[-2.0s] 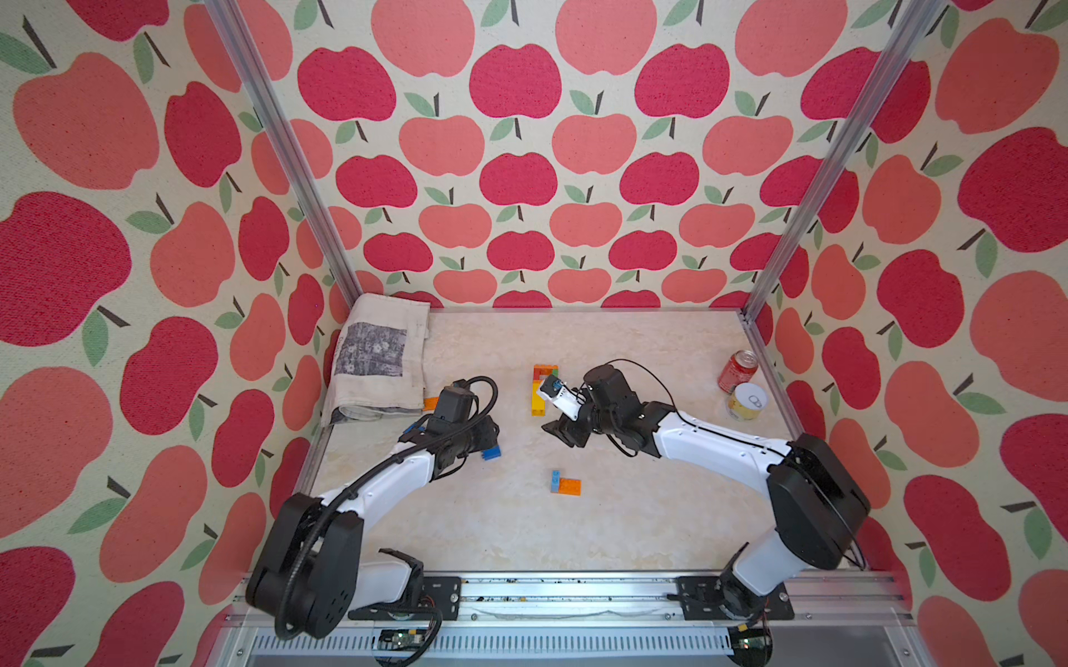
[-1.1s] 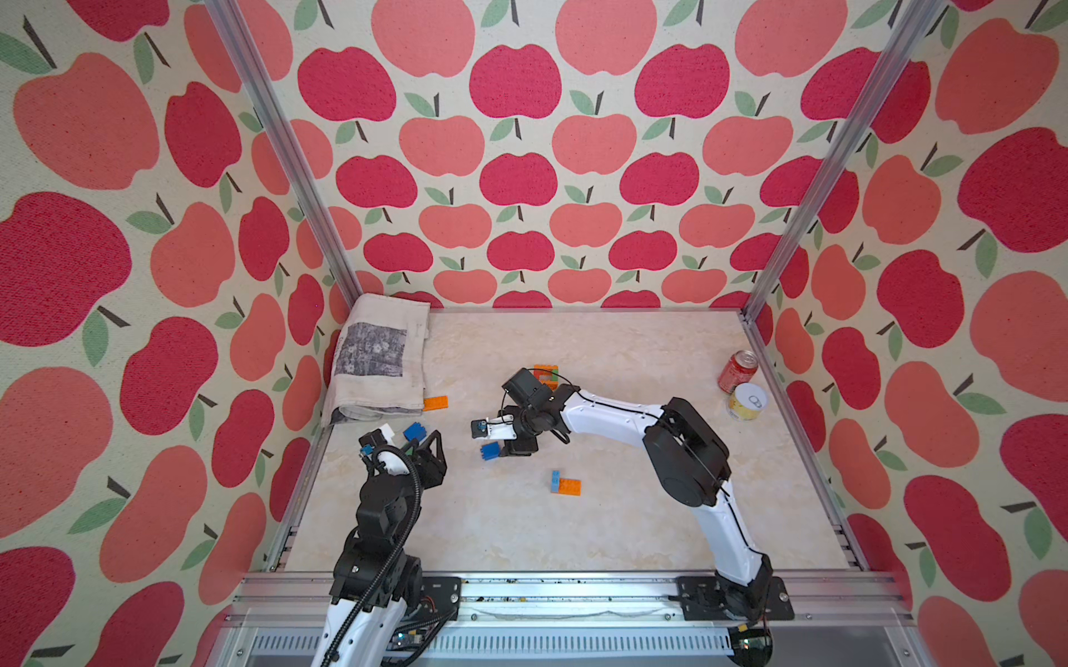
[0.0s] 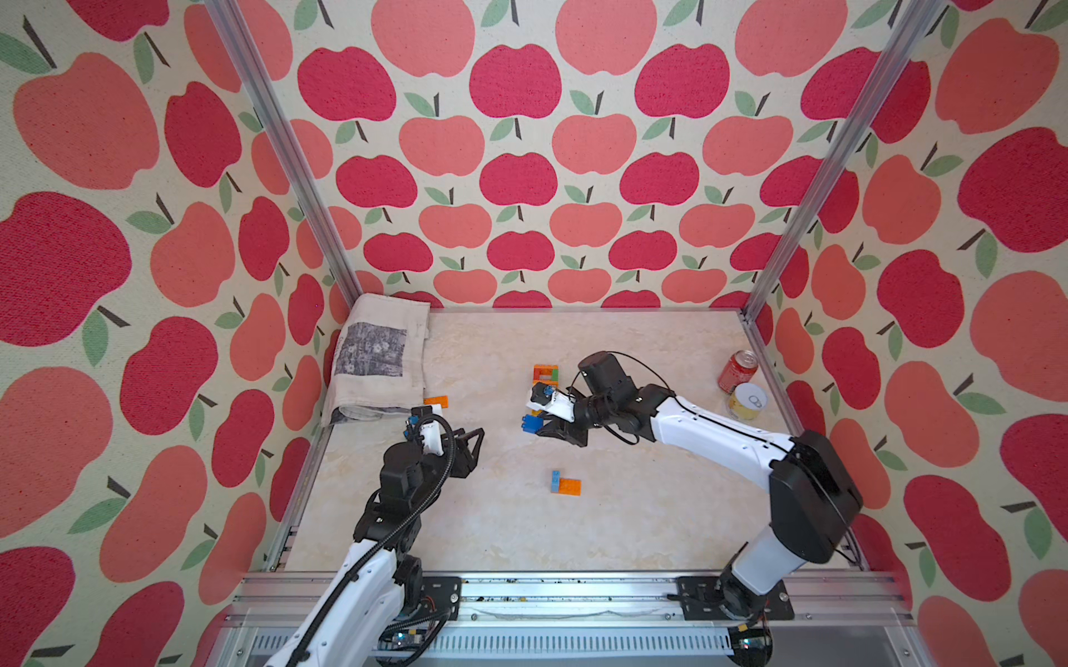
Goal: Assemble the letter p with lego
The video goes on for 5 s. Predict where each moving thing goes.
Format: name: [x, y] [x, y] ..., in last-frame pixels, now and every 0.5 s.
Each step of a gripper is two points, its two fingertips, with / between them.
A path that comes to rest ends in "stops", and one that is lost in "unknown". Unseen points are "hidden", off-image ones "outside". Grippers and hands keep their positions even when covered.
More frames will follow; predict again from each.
blue lego brick: [532, 424] [568, 445] [573, 456] [571, 456] [572, 450] [577, 461] hidden hidden hidden hidden hidden
robot's left gripper: [463, 431]/[483, 431] [545, 434]/[551, 458] [564, 447]/[565, 477] [568, 453]/[569, 472] [569, 452]/[570, 467] [574, 460]/[576, 475] [575, 473]/[576, 487] stops
robot's right gripper: [537, 433]/[539, 420] [581, 458]/[584, 444] [579, 468]/[580, 454] [577, 471]/[577, 457] [577, 470]/[579, 453] [624, 449]/[649, 426] [677, 429]/[711, 420] stops

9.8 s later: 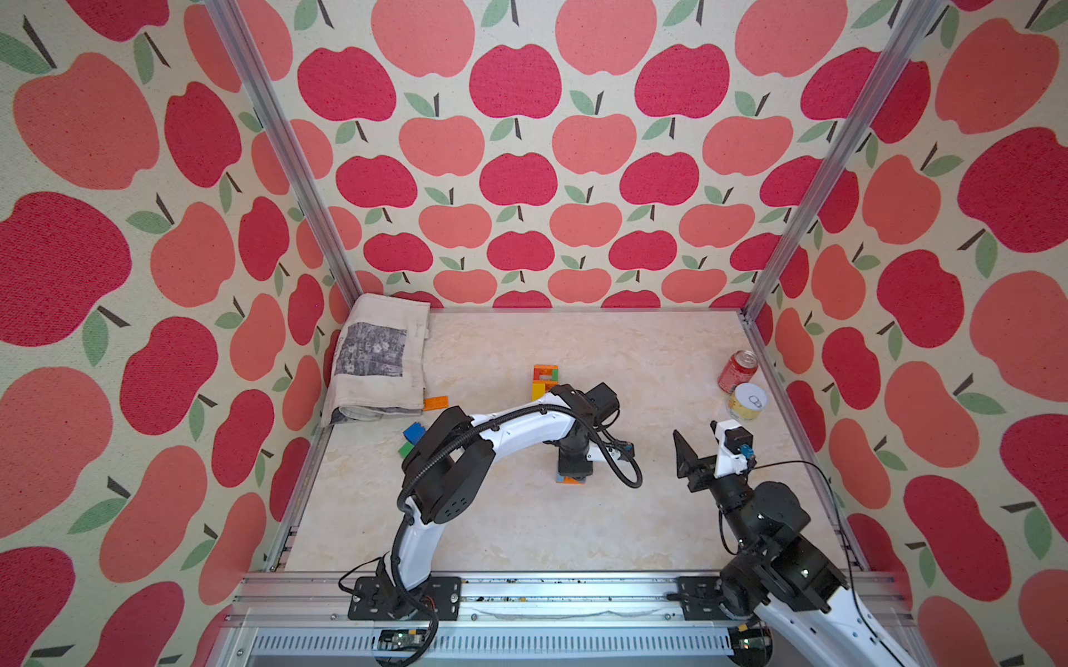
orange lego brick: [436, 402] [436, 402] [436, 402] hidden hidden hidden hidden hidden hidden hidden [572, 454]
robot's left gripper: [578, 464]/[578, 479] [577, 447]/[581, 473] [535, 403]/[554, 427] [441, 400]/[463, 395] [430, 413]/[454, 399] [428, 400]/[448, 389] [435, 399]/[446, 394] [486, 387]/[498, 389] [558, 439]/[563, 451] [567, 452]/[570, 465] [570, 449]/[573, 461]

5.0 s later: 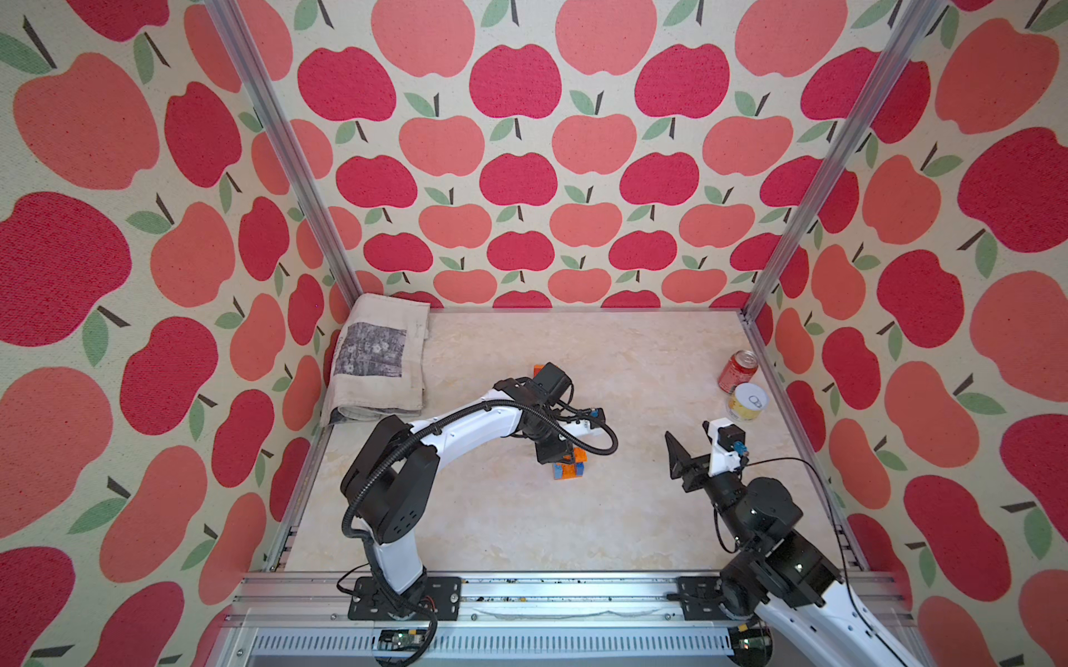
robot's left gripper: [570, 449]/[573, 461] [568, 452]/[571, 465] [568, 455]/[571, 468] [569, 456]/[571, 469] [569, 440]/[578, 470] [543, 430]/[569, 444] [543, 458]/[565, 460] [545, 460]/[563, 461] [549, 458]/[563, 459] [549, 456]/[562, 457] [529, 435]/[558, 439]
robot's right gripper: [666, 433]/[702, 424] [666, 433]/[702, 423] [666, 433]/[702, 423] [666, 433]/[702, 423] [661, 434]/[695, 424] [624, 441]/[649, 432] [594, 457]/[613, 449] [582, 453]/[599, 446] [574, 458]/[589, 452] [575, 457]/[589, 450] [595, 437]/[618, 423]

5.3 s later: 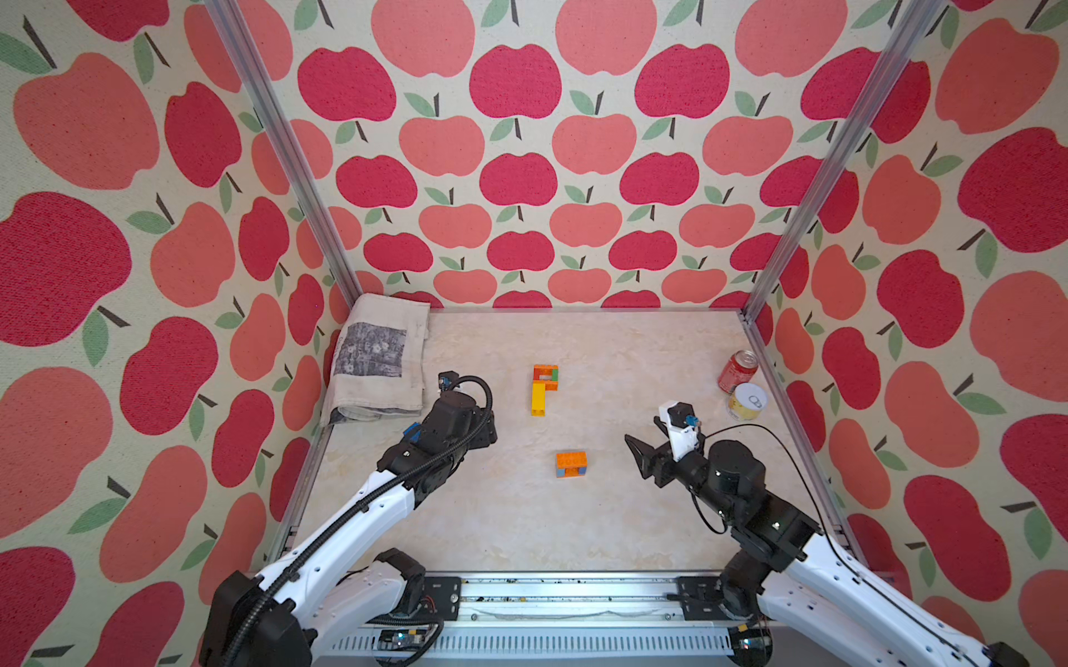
blue lego brick: [414, 432] hidden hidden [436, 434] [446, 436] [470, 447] [490, 454] [492, 460] hidden hidden [532, 451]
robot's left gripper: [460, 419]/[492, 414] [390, 454]/[420, 435] [398, 432]/[424, 415] [425, 425]/[441, 415] [438, 427]/[456, 418] [461, 440]/[485, 433] [478, 449]/[508, 449] [487, 448]/[516, 455] [493, 461]/[509, 465] [497, 459]/[510, 462] [524, 450]/[535, 460]
robot's right gripper: [625, 437]/[653, 420] [626, 445]/[654, 429] [627, 446]/[655, 431] [627, 447]/[655, 432] [627, 447]/[655, 432] [627, 447]/[655, 432] [627, 447]/[655, 432] [627, 447]/[655, 432] [627, 448]/[655, 433] [617, 451]/[640, 437] [572, 454]/[591, 443]

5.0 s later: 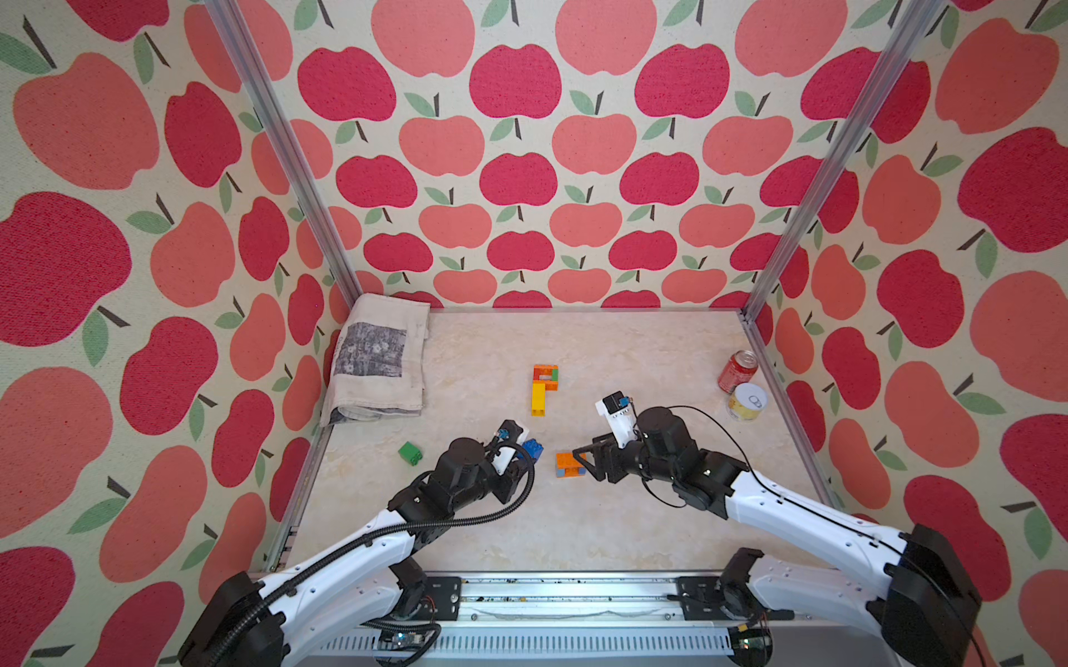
blue lego brick: [531, 450] [549, 460] [554, 465] [557, 464] [601, 439] hidden hidden hidden [624, 464] stops
robot's left gripper: [523, 449]/[533, 459] [542, 457]/[551, 471] [545, 461]/[553, 475] [540, 453]/[555, 477] [509, 430]/[536, 451] [482, 426]/[513, 439] [461, 426]/[493, 432] [414, 447]/[446, 436] [392, 464]/[421, 445] [399, 467]/[424, 450] [414, 451]/[425, 443]
robot's right gripper: [574, 453]/[593, 442] [551, 464]/[568, 452] [548, 465]/[560, 457] [556, 457]/[566, 452] [609, 431]/[623, 428] [622, 451]/[636, 450] [614, 459]/[632, 458] [610, 448]/[637, 445] [625, 441]/[656, 432] [623, 447]/[652, 435] [619, 447]/[647, 434]

